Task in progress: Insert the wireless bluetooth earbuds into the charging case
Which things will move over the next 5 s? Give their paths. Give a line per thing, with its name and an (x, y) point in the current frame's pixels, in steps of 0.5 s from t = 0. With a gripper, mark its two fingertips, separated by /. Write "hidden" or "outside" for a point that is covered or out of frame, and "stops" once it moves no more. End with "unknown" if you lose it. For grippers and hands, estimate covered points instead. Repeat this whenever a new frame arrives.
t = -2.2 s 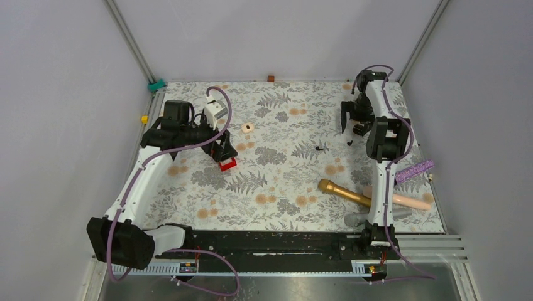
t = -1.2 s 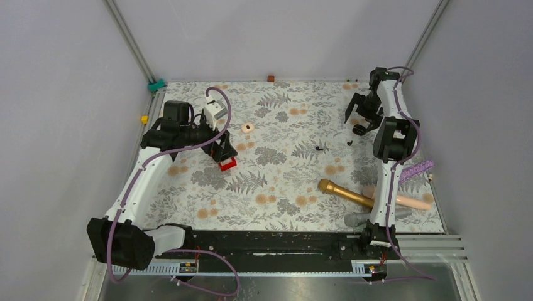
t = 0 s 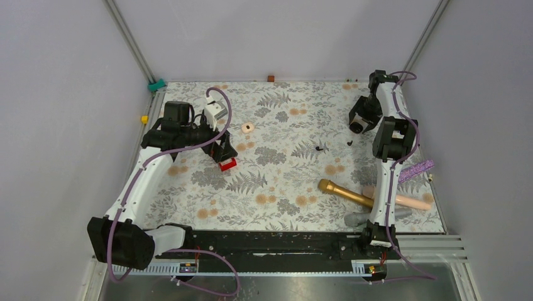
black charging case: (356, 127) (354, 127) (331, 131) (302, 138) (292, 154) (291, 155) hidden hidden hidden hidden (286, 145)
robot's left gripper: (224, 138)/(237, 153) (223, 138)/(237, 153) (222, 138)/(236, 153) (222, 137)/(236, 152) (221, 135)/(235, 152) (217, 134)/(231, 153) stops
robot's right gripper: (350, 124)/(363, 132) (348, 125)/(358, 132) (328, 130)/(340, 134) (292, 141)/(304, 140) (285, 158)/(303, 150) (306, 133)/(329, 121) (295, 161)/(313, 148) (297, 164)/(312, 149) (297, 153)/(311, 137) (298, 139)/(314, 124) (287, 148)/(307, 144)

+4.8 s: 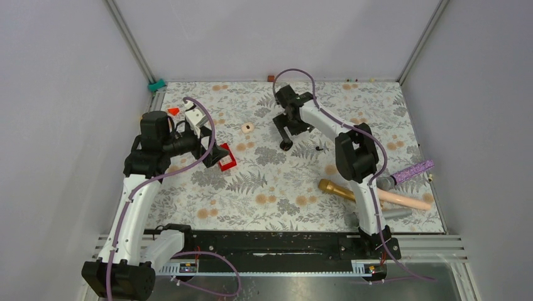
robot's right gripper: (291, 141)/(309, 131) (282, 148)/(303, 147) (274, 149)/(293, 150) (269, 144)/(288, 146) (272, 143)/(290, 144) (273, 143)/(289, 144) (276, 144)/(290, 147) (274, 144)/(290, 144) (275, 150)/(288, 146) stops

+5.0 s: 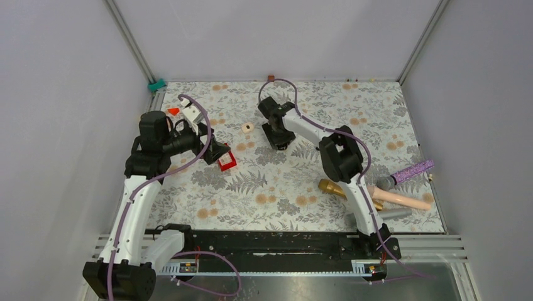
black charging case: (281, 146) hidden hidden hidden hidden hidden hidden (274, 156) (270, 166) (272, 169) (273, 171)
robot's left gripper: (214, 130)/(230, 147) (219, 119)/(235, 126) (255, 121)/(267, 128) (273, 137)/(282, 145) (280, 147)/(287, 153) (285, 153)/(287, 155) (283, 155)/(285, 157) (270, 155)/(270, 160) (268, 169)/(267, 174) (273, 173)/(272, 178) (274, 172)/(272, 178)
robot's right gripper: (277, 149)/(288, 144) (284, 142)/(293, 134) (283, 156)/(290, 144) (283, 158)/(289, 146) (283, 158)/(288, 145) (283, 158)/(289, 145) (281, 164)/(291, 140) (294, 166)/(300, 137) (279, 175)/(283, 158) (275, 176)/(276, 163) (274, 178)/(274, 168)

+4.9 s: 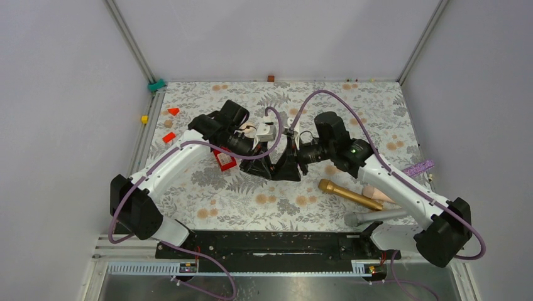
black charging case: (273, 171) (273, 171) (274, 169) (276, 166) (276, 165) (276, 164) (277, 164) stops
robot's right gripper: (274, 178)/(275, 167) (275, 175)/(275, 170) (276, 172)/(276, 166) (274, 168)/(276, 162) (274, 168)/(276, 162) (276, 169)/(279, 157) (281, 166)/(285, 153) (284, 164)/(289, 149) (280, 164)/(285, 150) (279, 162)/(285, 148) (287, 151)/(297, 135)

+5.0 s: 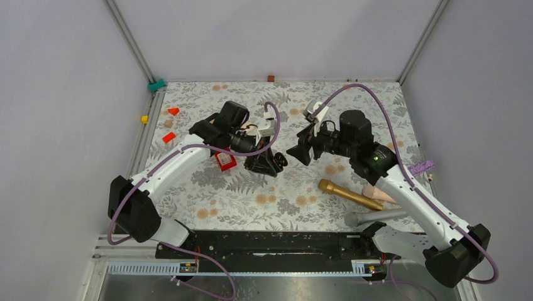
black charging case: (280, 160) (273, 155) (259, 146) (255, 147) (256, 147) (256, 147) (256, 147) (256, 147) (256, 147) (257, 147) (261, 147)
robot's left gripper: (278, 170)/(278, 174) (276, 168)/(276, 172) (257, 152)/(257, 157) (257, 155)/(257, 160) (257, 155)/(257, 160) (257, 155)/(257, 160) (257, 155)/(257, 160) (257, 155)/(257, 160) (257, 155)/(257, 160) (259, 156)/(259, 161) (262, 156)/(262, 161)
robot's right gripper: (287, 151)/(297, 135) (300, 130)/(314, 118) (332, 137)/(346, 131) (349, 139)/(360, 132) (346, 145)/(356, 139) (347, 144)/(353, 138) (347, 145)/(352, 139) (348, 145)/(351, 141) (350, 144)/(352, 142) (343, 132)/(345, 130) (316, 158)/(317, 155)

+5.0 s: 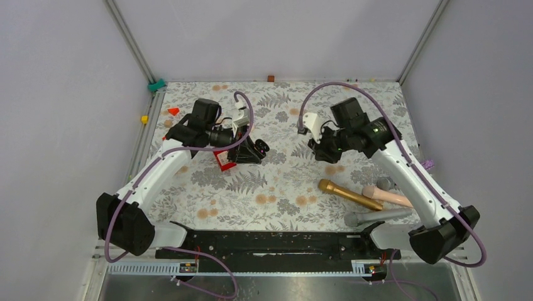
black charging case: (261, 147) (239, 141) stops
robot's left gripper: (262, 156)/(262, 161) (242, 150)/(242, 155) stops
robot's right gripper: (316, 159)/(317, 155) (297, 178)/(297, 175) (294, 179)/(294, 175) (296, 175)/(296, 165) (296, 169)/(301, 159) (291, 176)/(300, 174) (292, 172)/(300, 172) (290, 172)/(297, 173) (289, 172)/(296, 173) (290, 172)/(296, 173) (294, 170)/(298, 171)

